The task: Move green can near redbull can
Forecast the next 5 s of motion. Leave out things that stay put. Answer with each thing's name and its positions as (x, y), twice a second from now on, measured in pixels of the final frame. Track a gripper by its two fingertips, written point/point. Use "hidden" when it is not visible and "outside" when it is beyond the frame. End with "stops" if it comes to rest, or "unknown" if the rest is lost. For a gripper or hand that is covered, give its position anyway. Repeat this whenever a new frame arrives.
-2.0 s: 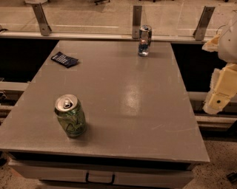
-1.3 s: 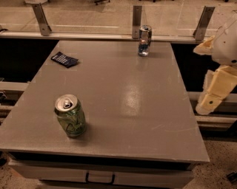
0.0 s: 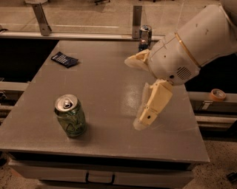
green soda can: (71, 116) (71, 116) (71, 116) (71, 116) (71, 116) (72, 114) (74, 107) (88, 89) (91, 83) (100, 74) (117, 55)
robot gripper: (126, 62)/(137, 127) (117, 67)/(127, 133) (103, 74)/(110, 139) (90, 79)/(91, 140) (78, 84)/(73, 142) (70, 94)/(64, 130) (73, 92)/(66, 117) (89, 75)/(81, 99) (92, 70)/(84, 92) (101, 61)/(92, 83) (119, 43)/(110, 63)

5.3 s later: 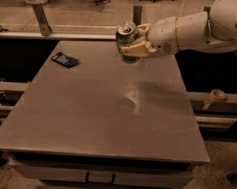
green soda can: (128, 42) (128, 41) (131, 36) (145, 39) (151, 43) (153, 46) (153, 49) stops
robot gripper: (130, 30)/(121, 49) (130, 29)/(121, 47) (134, 25)/(125, 42) (146, 29)/(138, 44) (152, 33)/(144, 46) (154, 37)/(145, 49) (155, 40)/(146, 51) (166, 37)/(147, 55) (177, 33)/(147, 59) (203, 17)/(170, 47) (228, 0)/(199, 26)

